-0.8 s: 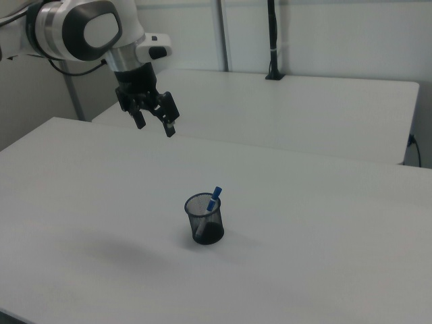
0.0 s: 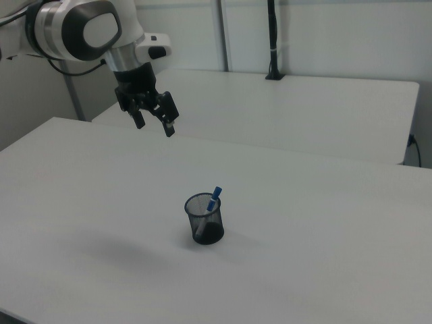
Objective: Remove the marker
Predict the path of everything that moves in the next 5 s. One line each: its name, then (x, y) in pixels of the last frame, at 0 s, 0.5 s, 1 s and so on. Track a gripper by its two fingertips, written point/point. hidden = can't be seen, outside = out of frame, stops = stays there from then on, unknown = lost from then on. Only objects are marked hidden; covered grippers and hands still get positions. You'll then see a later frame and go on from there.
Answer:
blue and white marker: (209, 213) (209, 213) (209, 213) (209, 211) (210, 209) (210, 206) (206, 185) (188, 163) (157, 175) (154, 195) (150, 214)
gripper: (171, 134)/(144, 127) (182, 140)/(152, 135) (215, 160)/(187, 153) (229, 192)/(206, 182) (229, 194)/(221, 190) (227, 192)/(223, 190) (224, 167)/(221, 165) (208, 128)/(204, 126) (172, 157)/(168, 156) (161, 196)/(157, 196) (169, 204)/(166, 204)

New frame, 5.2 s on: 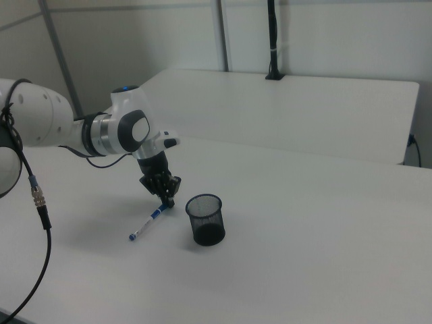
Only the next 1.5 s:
gripper: (172, 206)/(169, 206) (181, 197)/(163, 194) (179, 163)/(158, 158) (157, 141)/(136, 133)

